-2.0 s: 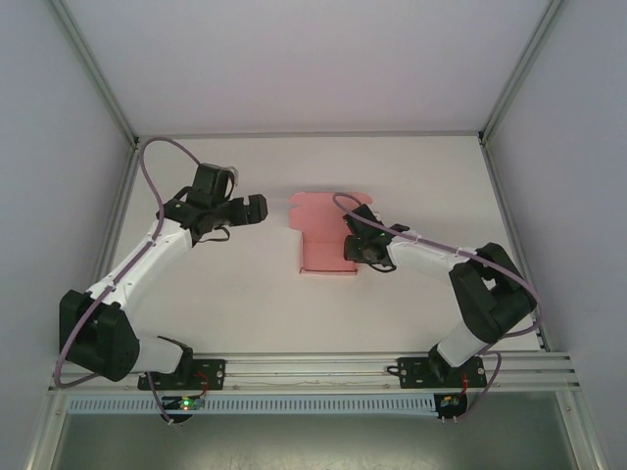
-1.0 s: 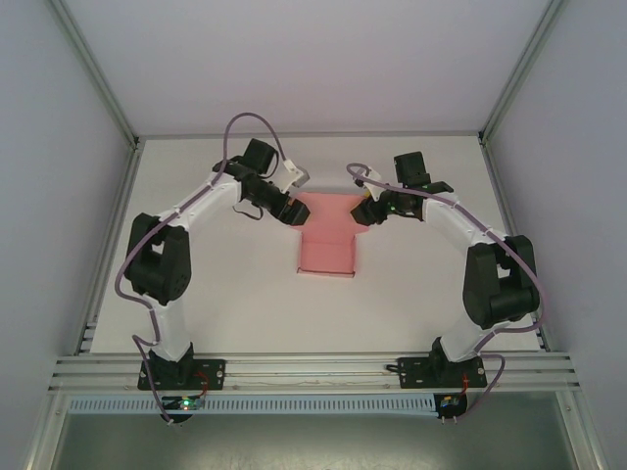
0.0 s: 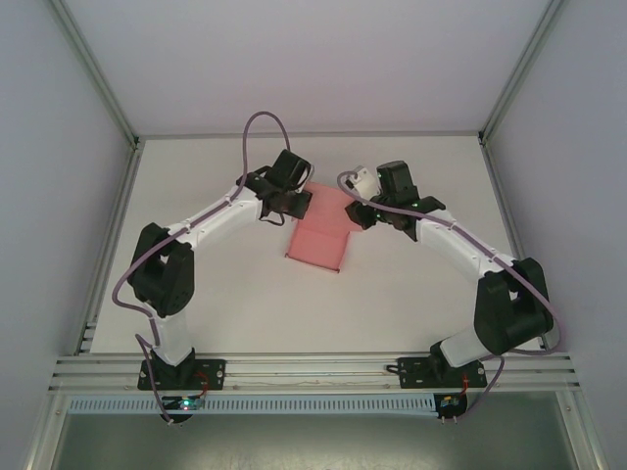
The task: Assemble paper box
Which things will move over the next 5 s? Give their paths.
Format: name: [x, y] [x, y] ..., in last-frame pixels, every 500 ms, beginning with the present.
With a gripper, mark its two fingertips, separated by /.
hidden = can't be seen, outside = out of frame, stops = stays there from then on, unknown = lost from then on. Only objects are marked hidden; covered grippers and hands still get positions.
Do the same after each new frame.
pink paper box: [321, 226] [324, 228] [323, 221] [335, 211] [334, 211] [334, 213] [332, 217] [329, 228] [324, 239] [321, 246] [321, 253]
robot's left gripper: [300, 201]/[301, 201] [302, 206]/[303, 207] [296, 200]/[297, 200] [303, 199]/[303, 199] [307, 198]/[307, 198] [310, 196]/[310, 196] [310, 201]/[311, 201] [310, 212]/[312, 212] [308, 238]/[323, 240] [291, 248]/[322, 254] [256, 236]/[286, 225]
robot's right gripper: [348, 206]/[352, 203] [356, 214]/[361, 210] [353, 202]/[353, 202] [349, 189]/[350, 189] [349, 197]/[351, 198] [351, 199]/[353, 200] [352, 206]/[353, 206] [353, 221]/[354, 222] [353, 233]/[353, 233] [345, 237]/[345, 237] [343, 239]/[344, 239]

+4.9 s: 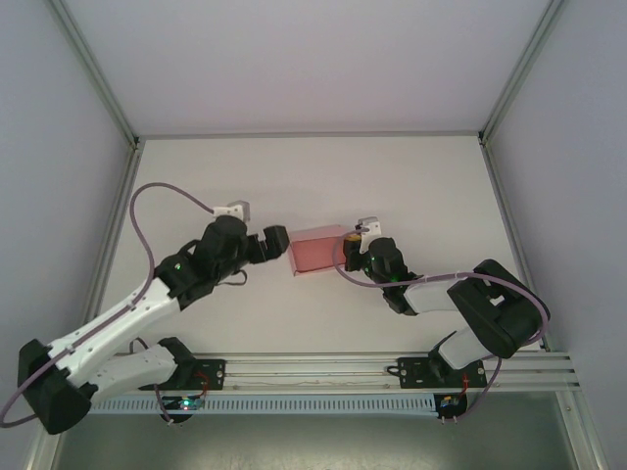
pink paper box: [318, 250] [331, 267] [339, 278] [340, 282] [342, 285] [327, 281] [314, 258] [302, 220] [301, 221] [305, 218] [303, 216]
robot's left gripper: [253, 240]/[285, 232] [278, 249]/[302, 237] [281, 264]/[303, 253] [263, 249]/[293, 241] [248, 250]/[280, 246] [247, 249]/[280, 247] [229, 235]/[265, 230] [250, 223]/[275, 222] [267, 199]/[282, 200] [276, 198]/[283, 199] [276, 200]/[277, 200]
robot's right gripper: [344, 238]/[345, 238] [341, 242]/[342, 242] [339, 252]/[344, 250] [329, 249]/[341, 234] [340, 249]/[332, 222] [322, 252]/[318, 244] [327, 226]/[327, 225] [333, 202]/[333, 202] stops

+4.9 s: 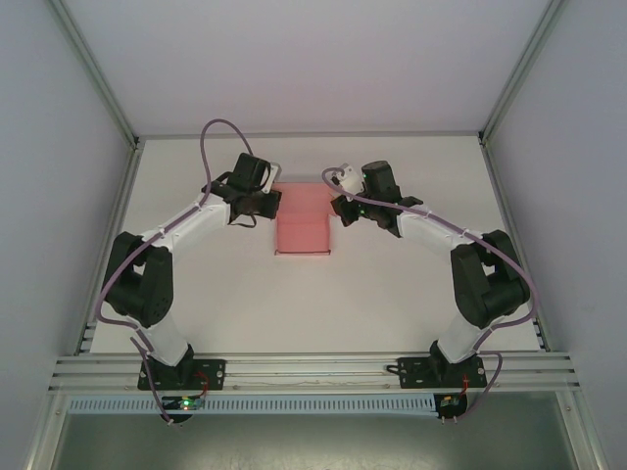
pink paper box: [303, 217] [304, 209] [299, 212] [296, 229] [293, 245] [292, 250] [291, 252] [291, 250] [291, 248] [294, 244] [299, 240]
robot's left gripper: [275, 201]/[275, 201] [277, 194]/[277, 194] [279, 195]/[279, 195] [275, 215]/[276, 215] [268, 241]/[281, 241] [226, 258]/[259, 252] [231, 244]/[260, 227] [255, 256]/[278, 243] [261, 254]/[280, 243] [267, 246]/[279, 239] [273, 243]/[280, 238]
robot's right gripper: [331, 200]/[331, 200] [324, 192]/[325, 192] [324, 204]/[324, 204] [323, 225]/[323, 225] [320, 242]/[320, 242] [319, 244]/[319, 244] [318, 245]/[318, 245] [316, 247]/[317, 247] [314, 269]/[331, 253] [328, 267]/[354, 249] [323, 220]/[346, 223]

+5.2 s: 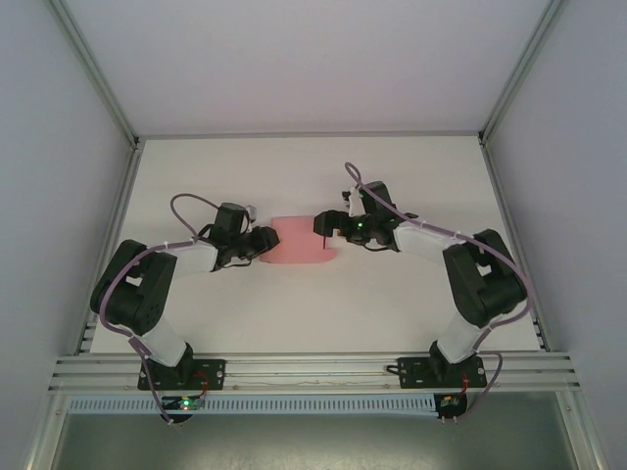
pink paper box: [299, 240] [298, 239] [297, 238] [294, 234] [299, 225] [310, 224] [310, 232] [311, 238] [309, 247] [307, 256] [307, 259]
robot's left gripper: [272, 243]/[279, 239] [272, 241]/[277, 238] [271, 240]/[275, 237] [269, 239]/[274, 235] [267, 185]/[298, 199] [274, 220]/[290, 257] [280, 223]/[290, 256] [288, 234]/[292, 250] [286, 247]/[290, 262] [289, 254]/[294, 267] [291, 258]/[295, 270]
robot's right gripper: [313, 226]/[335, 232] [305, 233]/[323, 240] [309, 237]/[325, 245] [307, 231]/[313, 237] [313, 215]/[318, 221] [324, 222]/[328, 234] [326, 227]/[330, 240] [324, 228]/[330, 248] [363, 186]/[384, 196] [336, 230]/[350, 219] [338, 243]/[344, 234]

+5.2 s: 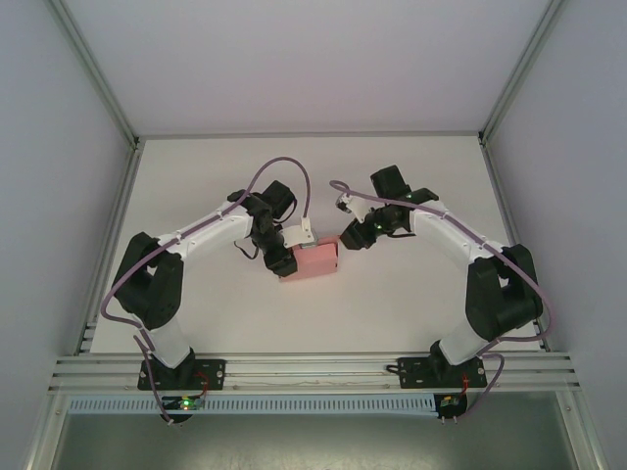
pink paper box: [308, 258] [304, 255] [300, 251] [299, 251] [300, 249] [303, 258] [302, 259] [300, 255] [299, 252] [296, 249] [295, 248]
robot's left gripper: [290, 259]/[294, 270] [290, 254]/[294, 265] [287, 256]/[291, 266] [284, 258]/[288, 268] [286, 254]/[290, 264] [289, 258]/[292, 268] [287, 258]/[292, 268] [294, 241]/[303, 258] [293, 216]/[310, 239] [250, 232]/[269, 242] [260, 238]/[266, 241]
robot's right gripper: [339, 240]/[343, 234] [334, 233]/[334, 233] [323, 227]/[323, 227] [318, 227]/[318, 227] [320, 219]/[320, 219] [330, 239]/[331, 239] [329, 241]/[329, 241] [328, 243]/[329, 243] [324, 237]/[324, 237] stops

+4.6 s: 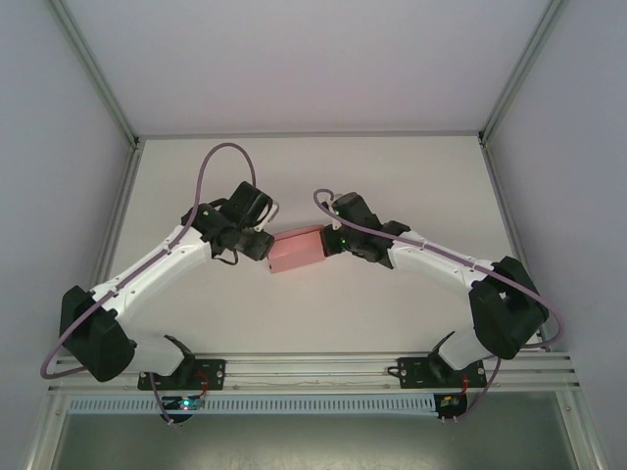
robot's left gripper: [251, 234]/[267, 242] [262, 239]/[264, 240] [264, 234]/[264, 234] [266, 232]/[266, 232] [265, 229]/[265, 229] [265, 228]/[266, 228] [267, 246]/[268, 246] [268, 242]/[268, 242] [267, 243]/[268, 243] [272, 242]/[273, 242] [273, 242]/[273, 242]
robot's right gripper: [322, 235]/[322, 235] [321, 236]/[321, 236] [320, 237]/[320, 237] [320, 236]/[320, 236] [319, 236]/[320, 236] [319, 236]/[319, 236] [321, 245]/[321, 245] [318, 251]/[329, 246] [317, 236]/[337, 234] [320, 229]/[336, 232] [322, 234]/[328, 236]

